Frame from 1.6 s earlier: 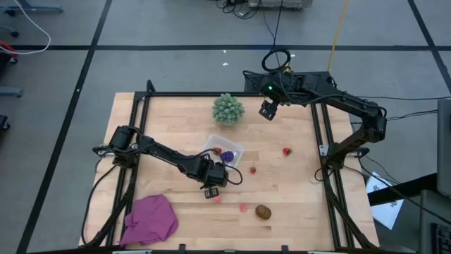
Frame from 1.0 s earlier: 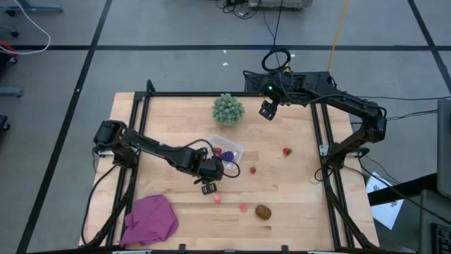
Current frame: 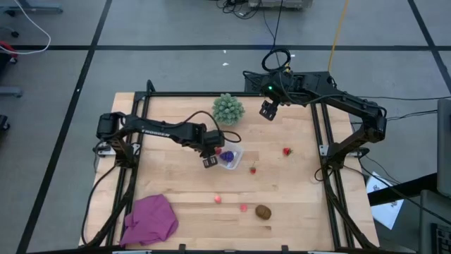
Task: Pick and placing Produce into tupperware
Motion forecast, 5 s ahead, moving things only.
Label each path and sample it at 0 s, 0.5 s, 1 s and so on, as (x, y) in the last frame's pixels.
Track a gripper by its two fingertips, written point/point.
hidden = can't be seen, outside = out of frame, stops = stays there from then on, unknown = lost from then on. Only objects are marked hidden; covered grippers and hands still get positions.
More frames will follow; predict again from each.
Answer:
robot's left gripper: (210, 146)/(212, 151) (211, 148)/(213, 153) (213, 150)/(214, 155) (212, 150)/(214, 155) (212, 149)/(214, 156) (214, 141)/(216, 149) (212, 163)/(214, 172) (214, 188)/(216, 198) (214, 190)/(215, 199) (216, 195)/(217, 204) (217, 196)/(217, 205)

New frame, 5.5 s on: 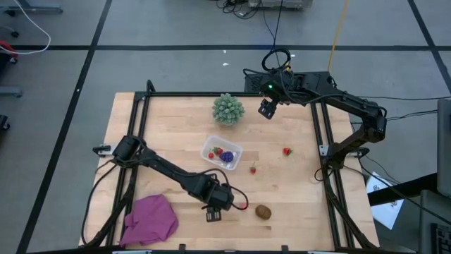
robot's left gripper: (217, 197)/(218, 205) (216, 196)/(217, 204) (222, 189)/(223, 197) (224, 184)/(225, 193) (223, 188)/(224, 196) (224, 182)/(226, 191) (224, 181)/(227, 192) (224, 182)/(227, 193) (225, 182)/(227, 193) (226, 180)/(229, 191) (226, 184)/(229, 195)

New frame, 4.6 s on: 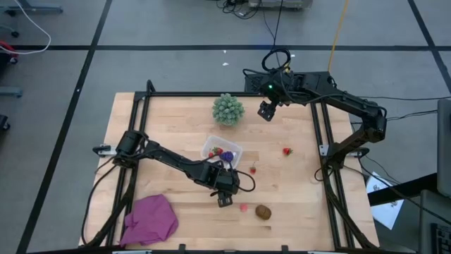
robot's left gripper: (227, 180)/(229, 191) (226, 184)/(228, 195) (226, 183)/(228, 194) (225, 181)/(228, 192) (225, 181)/(229, 191) (220, 174)/(225, 184) (219, 176)/(224, 186) (217, 186)/(222, 195) (218, 188)/(223, 198) (219, 190)/(224, 200) (219, 194)/(224, 203)

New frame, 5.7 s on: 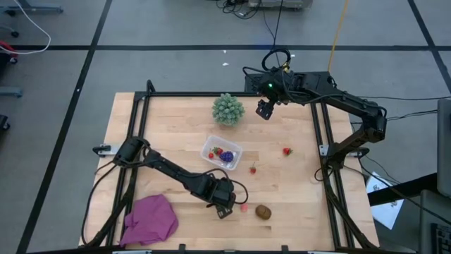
robot's left gripper: (221, 192)/(226, 202) (222, 195)/(225, 200) (219, 185)/(222, 191) (203, 163)/(206, 168) (202, 145)/(205, 150) (213, 158)/(215, 163) (216, 154)/(218, 160) (219, 152)/(221, 157) (218, 151)/(220, 157) (218, 151)/(221, 159) (218, 139)/(221, 149)
robot's right gripper: (259, 102)/(267, 90) (259, 102)/(267, 90) (259, 102)/(266, 90) (253, 95)/(260, 83) (263, 75)/(273, 63) (275, 66)/(287, 55) (273, 67)/(285, 56) stops

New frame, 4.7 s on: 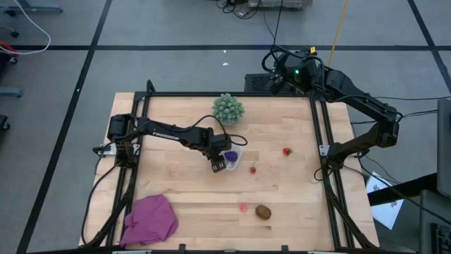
robot's left gripper: (218, 150)/(221, 158) (208, 132)/(211, 142) (169, 122)/(175, 131) (167, 122)/(172, 132) stops
robot's right gripper: (271, 69)/(282, 58) (273, 73)/(284, 61) (259, 98)/(265, 84) (256, 171)/(256, 157) (254, 178)/(257, 167) (252, 167)/(255, 156) (254, 173)/(257, 162) stops

